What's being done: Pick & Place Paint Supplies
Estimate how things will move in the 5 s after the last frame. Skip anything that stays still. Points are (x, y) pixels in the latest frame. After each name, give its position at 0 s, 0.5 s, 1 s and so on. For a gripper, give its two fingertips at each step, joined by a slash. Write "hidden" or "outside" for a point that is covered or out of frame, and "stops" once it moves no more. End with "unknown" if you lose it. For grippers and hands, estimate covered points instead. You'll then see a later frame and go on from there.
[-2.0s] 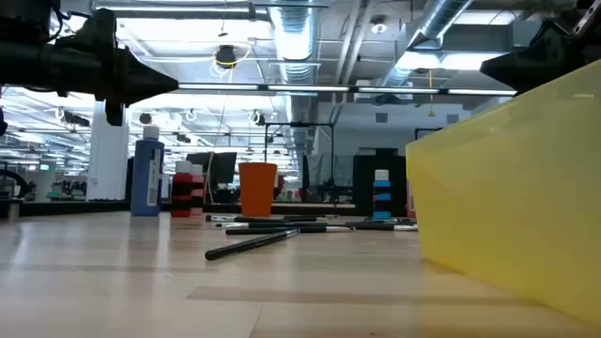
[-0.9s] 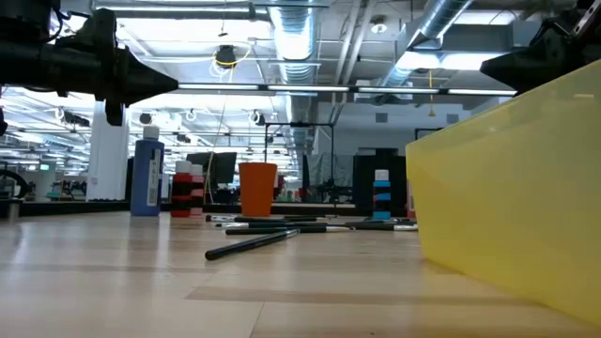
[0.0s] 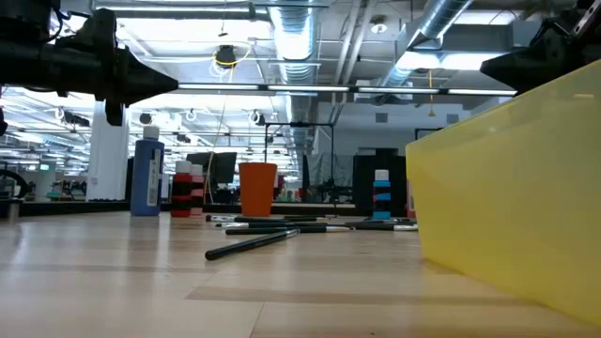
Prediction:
robot's left gripper: (179, 84)/(179, 84) (179, 79)/(179, 79) (175, 53)/(175, 53) (167, 26)/(167, 26) (170, 29)/(168, 19) (173, 40)/(172, 25) stops
robot's right gripper: (477, 76)/(477, 76) (477, 76)/(477, 76) (477, 76)/(477, 76) (476, 67)/(476, 67) (464, 2)/(461, 13) (423, 78)/(430, 84) (464, 133)/(465, 137) (483, 193)/(485, 193) (490, 227)/(492, 223) (488, 236)/(491, 231) (497, 240)/(498, 237)

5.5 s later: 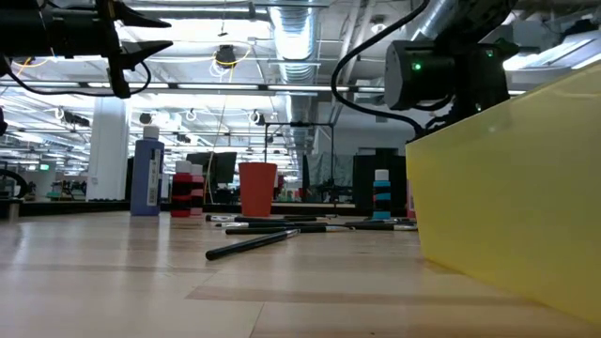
black paintbrush: hidden hidden (378, 86) (298, 62) (271, 103) (267, 125) (269, 135) (268, 139) (260, 143) (255, 162) (252, 179)
robot's right gripper: (503, 239)/(503, 239) (506, 193)/(506, 193) (380, 77)/(380, 77) (294, 25)/(294, 25) (280, 86)/(280, 86) (265, 103)/(265, 103) (272, 115)/(272, 115) (266, 120)/(266, 120) (261, 119)/(261, 119) (259, 118)/(261, 124) (258, 88)/(260, 101)

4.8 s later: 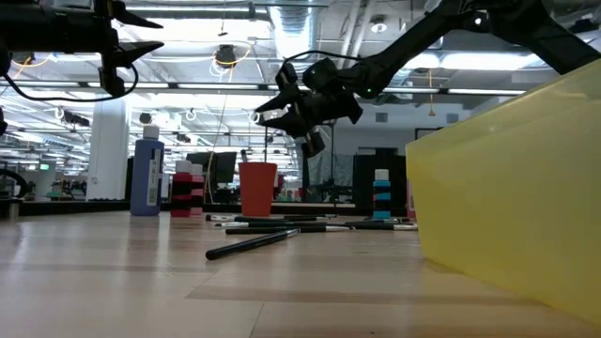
robot's right gripper: (258, 113)/(262, 125) (280, 3)/(278, 15) (357, 60)/(360, 64) (379, 121)/(397, 124) (372, 170)/(392, 170) (361, 172)/(378, 171) (378, 132)/(390, 133) (359, 176)/(371, 179) (362, 202)/(383, 206) (364, 201)/(382, 204) (362, 213)/(380, 216)

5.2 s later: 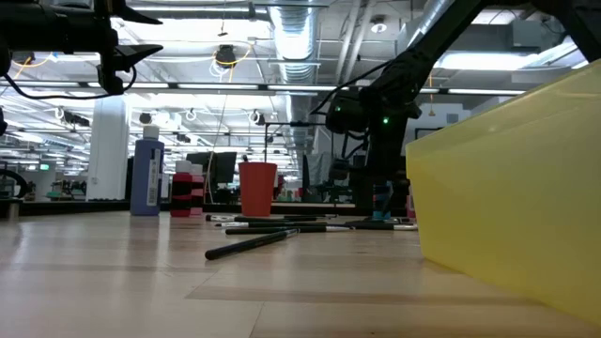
black paintbrush: (387, 220) (386, 220) (384, 220) (376, 212) (338, 173) (300, 133) (281, 103) (259, 120) (253, 142) (255, 146) hidden
robot's right gripper: (363, 213)/(381, 215) (363, 220)/(377, 222) (368, 220)/(377, 221) (372, 221)/(373, 222) (355, 205)/(355, 205) (297, 115)/(297, 115) (279, 82)/(279, 82) (255, 107)/(255, 107) (253, 122)/(253, 122) (254, 127)/(254, 127) (252, 127)/(256, 129)

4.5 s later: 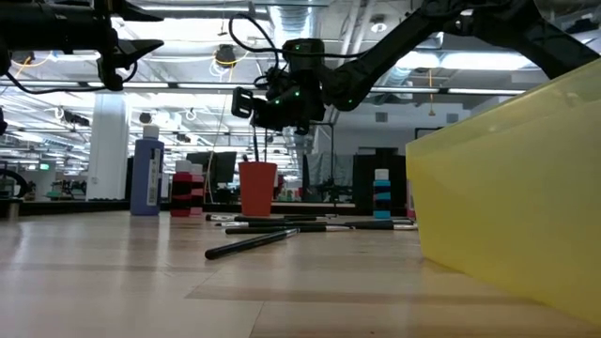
orange plastic cup: (257, 189) (257, 189) (257, 189) (257, 189) (257, 189) (257, 189) (256, 189) (252, 189) (250, 189) (248, 188) (245, 188)
robot's left gripper: (164, 40)/(164, 19) (164, 40)/(164, 19) (167, 37)/(166, 15) (242, 70)/(248, 55) (318, 119)/(328, 113) (327, 168)/(338, 166) (322, 187)/(334, 185) (317, 191)/(327, 190) (308, 207)/(316, 208) (295, 210)/(301, 213) (291, 215)/(297, 218)
robot's right gripper: (254, 127)/(254, 127) (252, 127)/(256, 129) (287, 63)/(298, 64) (375, 15)/(390, 21) outside outside outside outside outside outside outside

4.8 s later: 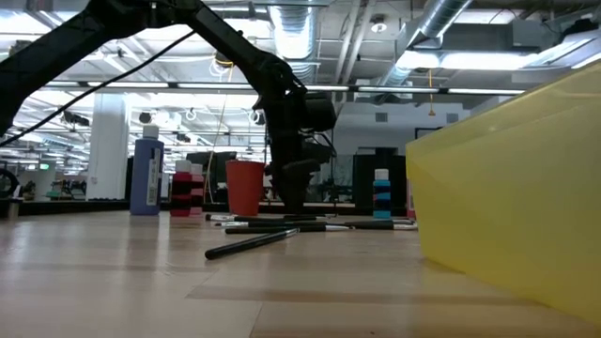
black paintbrush: (310, 217) (313, 217) (315, 218) (309, 186) (291, 123) (254, 24) (242, 5) (244, 6) (245, 12) (246, 22) (255, 37)
robot's left gripper: (292, 212)/(299, 214) (291, 216)/(296, 218) (294, 219)/(294, 219) (291, 199)/(292, 199) (273, 127)/(273, 127) (232, 33)/(232, 33) (224, 22)/(224, 22) (225, 22)/(225, 22) (231, 29)/(231, 29) (231, 32)/(231, 31) (214, 59)/(222, 49)
robot's right gripper: outside outside outside outside outside/(404, 3) outside/(309, 5) outside/(258, 7) outside/(263, 16) outside/(258, 7) (258, 4)/(258, 4) (272, 21)/(272, 21)

